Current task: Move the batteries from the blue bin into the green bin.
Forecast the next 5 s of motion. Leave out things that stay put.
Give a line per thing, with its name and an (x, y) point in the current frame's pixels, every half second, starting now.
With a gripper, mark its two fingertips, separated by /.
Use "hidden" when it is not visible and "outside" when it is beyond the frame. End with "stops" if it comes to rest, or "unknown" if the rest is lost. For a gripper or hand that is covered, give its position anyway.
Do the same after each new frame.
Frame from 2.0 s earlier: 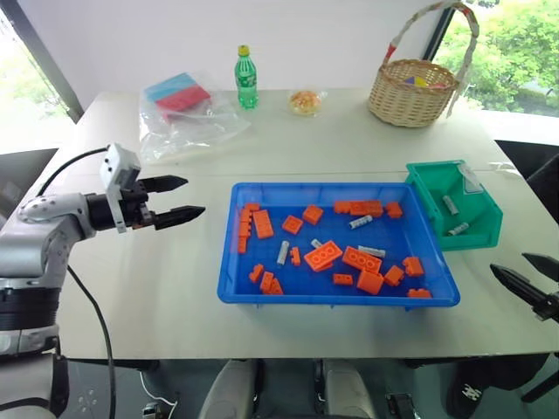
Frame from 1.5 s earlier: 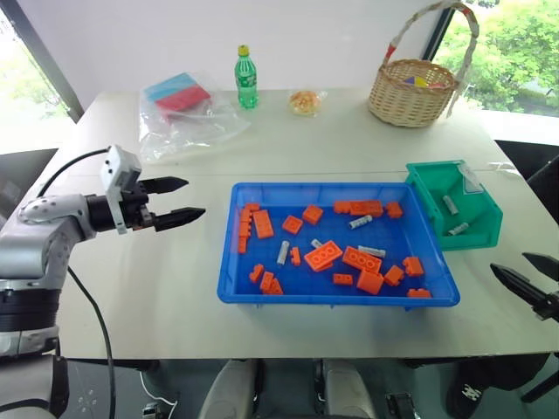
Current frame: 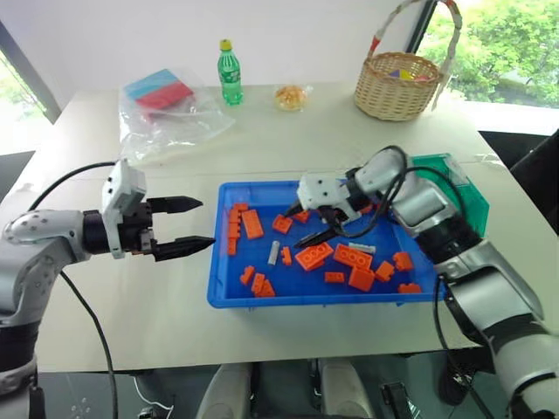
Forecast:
gray battery: (273, 253) (271, 253) (269, 252) (265, 252) (264, 249) (366, 153) (438, 184) (430, 213) hidden hidden (428, 213)
left gripper: (204, 203)/(216, 240) (204, 203)/(216, 240) (204, 202)/(216, 241) (204, 201)/(217, 239) (207, 198)/(219, 237) (224, 206)/(234, 244) (234, 195)/(242, 234) (232, 194)/(242, 232) (230, 196)/(239, 233) (227, 193)/(240, 230) (228, 188)/(240, 226)
right gripper: (284, 216)/(293, 246) (274, 223)/(285, 254) (264, 230)/(277, 261) (255, 236)/(268, 266) (259, 244)/(261, 252) (364, 146)/(361, 155) (431, 170)/(422, 179) (389, 140)/(362, 170) (316, 197)/(295, 227) (313, 200)/(307, 239) (314, 215)/(329, 255)

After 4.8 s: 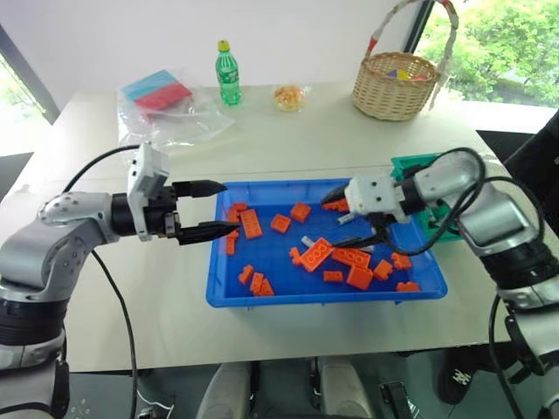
gray battery: (312, 244) (312, 244) (313, 245) (313, 246) (314, 246) (313, 246) (312, 243) (392, 196) (434, 191) hidden hidden
large flat orange brick: (317, 254) (317, 254) (291, 243) (265, 233) (255, 244) stops
left gripper: (228, 188)/(240, 225) (227, 189)/(239, 227) (227, 187)/(240, 224) (227, 184)/(241, 222) (225, 187)/(240, 224) (235, 184)/(247, 222) (241, 189)/(250, 228) (244, 203)/(250, 245) (248, 204)/(252, 247) (250, 197)/(255, 240) (251, 194)/(257, 238)
right gripper: (320, 203)/(330, 245) (306, 233)/(328, 271) (279, 225)/(295, 258) (253, 218)/(263, 245) (262, 197)/(260, 218) (313, 223)/(301, 238) (319, 238)/(313, 247) (399, 196)/(391, 202) (446, 179)/(426, 195) (412, 187)/(395, 216) (383, 204)/(373, 237)

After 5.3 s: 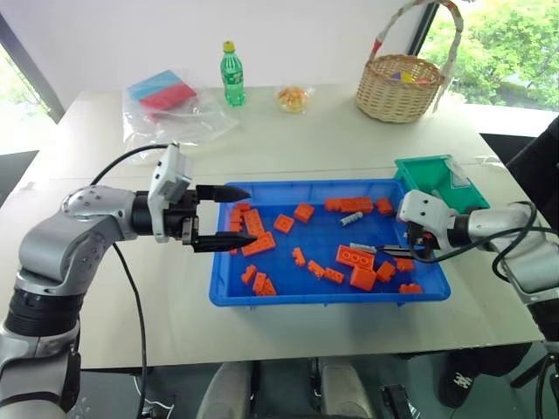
gray battery: (363, 248) (363, 248) (366, 249) (366, 251) (366, 251) (366, 251) (397, 230) (449, 193) hidden hidden hidden
gray battery: (351, 218) (351, 218) (355, 219) (355, 220) (355, 220) (357, 220) (356, 219) (354, 218) (356, 221) (358, 225) (359, 227)
long orange brick: (355, 258) (355, 258) (358, 258) (355, 263) (349, 268) (350, 268) (350, 268) (348, 267) stops
left gripper: (252, 194)/(258, 237) (251, 193)/(258, 235) (252, 189)/(259, 231) (253, 189)/(259, 230) (252, 187)/(259, 230) (251, 186)/(258, 229) (252, 186)/(259, 229) (255, 187)/(261, 229) (252, 185)/(260, 227) (249, 182)/(258, 225) (246, 179)/(257, 223)
right gripper: (384, 216)/(375, 248) (384, 216)/(374, 249) (378, 223)/(370, 256) (369, 228)/(361, 258) (371, 224)/(359, 252) (370, 238)/(363, 254) (402, 220)/(394, 229) (462, 175)/(445, 185) (427, 188)/(412, 206) (382, 203)/(382, 225) (347, 215)/(356, 238)

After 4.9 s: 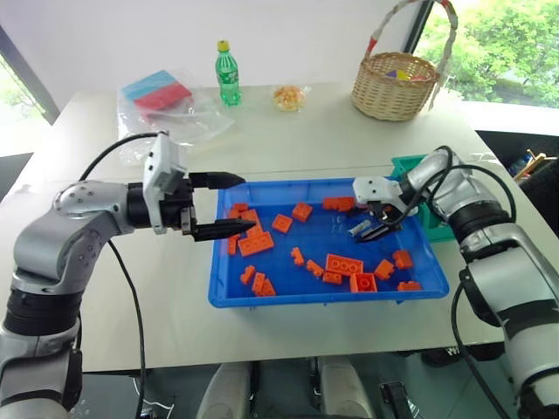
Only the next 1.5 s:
gray battery: (360, 228) (356, 223) (424, 157) (439, 200)
left gripper: (246, 180)/(257, 223) (247, 176)/(258, 219) (254, 180)/(262, 222) (258, 175)/(266, 217)
right gripper: (347, 214)/(357, 240) (348, 219)/(350, 229) (420, 148)/(414, 155) (444, 184)/(425, 198)

